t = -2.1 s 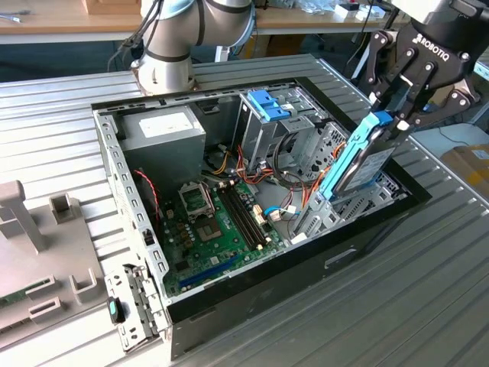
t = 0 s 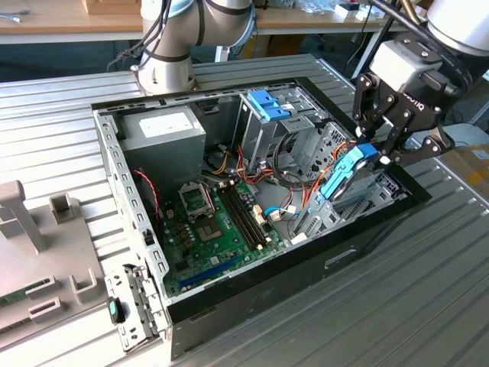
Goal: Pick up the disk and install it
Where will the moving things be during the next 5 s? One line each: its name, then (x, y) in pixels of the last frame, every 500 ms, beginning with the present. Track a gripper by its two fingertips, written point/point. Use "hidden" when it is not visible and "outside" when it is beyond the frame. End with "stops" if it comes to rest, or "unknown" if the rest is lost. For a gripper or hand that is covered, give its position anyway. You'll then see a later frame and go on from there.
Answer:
hard disk in blue caddy: (348, 181) (346, 184) (340, 192) (332, 204) stops
gripper: (360, 155)/(372, 169) (359, 157)/(371, 170) (354, 150)/(378, 175) (354, 149)/(379, 175) (355, 147)/(380, 174) (357, 145)/(382, 172) (357, 145)/(382, 172) (357, 145)/(382, 172) (357, 145)/(382, 172) (359, 149)/(378, 170) (366, 158)/(370, 163)

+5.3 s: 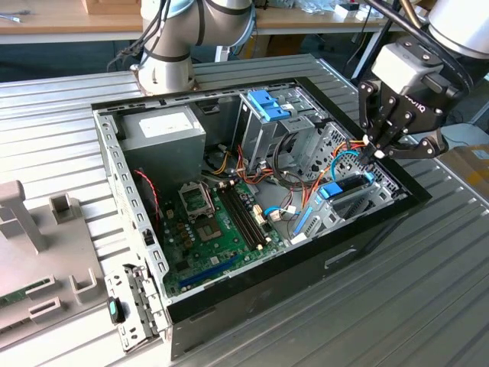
gripper: (367, 160)/(368, 161) (374, 159)/(374, 159) (373, 163)/(373, 164) (370, 167)/(371, 168) (366, 175)/(366, 175) (365, 176)/(365, 176) (361, 177)/(361, 177) (359, 179)/(359, 179) stops

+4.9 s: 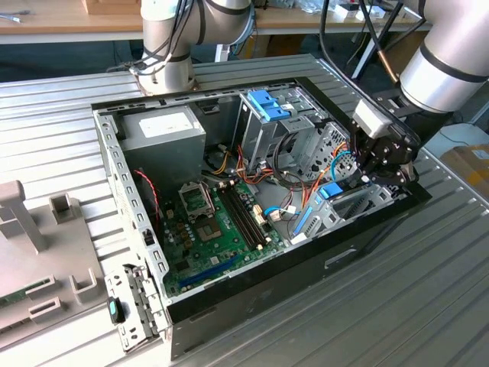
gripper: (357, 182)/(357, 183) (363, 175)/(363, 175) (358, 176)/(359, 177) (358, 174)/(358, 174) (365, 165)/(365, 166) (370, 159)/(370, 159) (372, 156)/(372, 157) (372, 156)/(372, 157) (372, 156)/(373, 156) stops

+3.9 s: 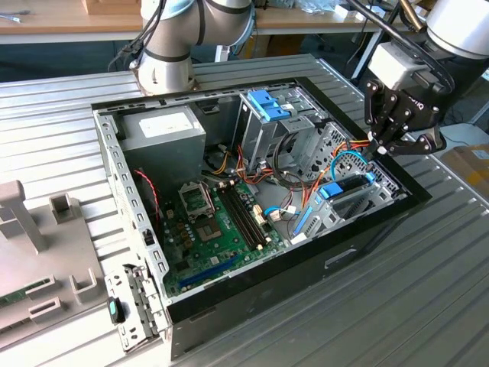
gripper: (372, 156)/(372, 157) (373, 156)/(373, 156) (375, 155)/(376, 155) (379, 153)/(379, 153) (386, 149)/(387, 149) (390, 148)/(391, 148) (394, 147)/(394, 147) (393, 147)/(394, 147) (391, 147)/(392, 147) (390, 147)/(390, 147) (388, 146)/(388, 146)

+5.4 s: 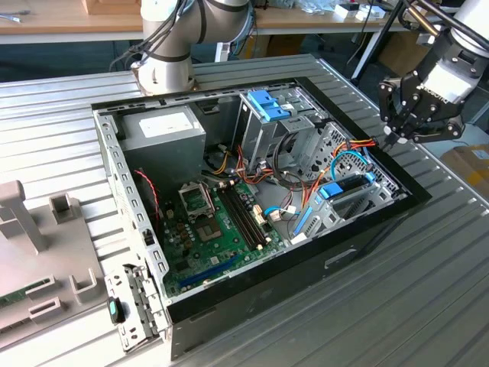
gripper: (388, 145)/(388, 146) (387, 145)/(388, 146) (379, 140)/(396, 150) (379, 143)/(396, 154) (373, 143)/(390, 153) (372, 141)/(389, 151) (375, 142)/(387, 149) (377, 143)/(385, 148) (378, 143)/(386, 147) (381, 139)/(389, 143) (380, 139)/(388, 143)

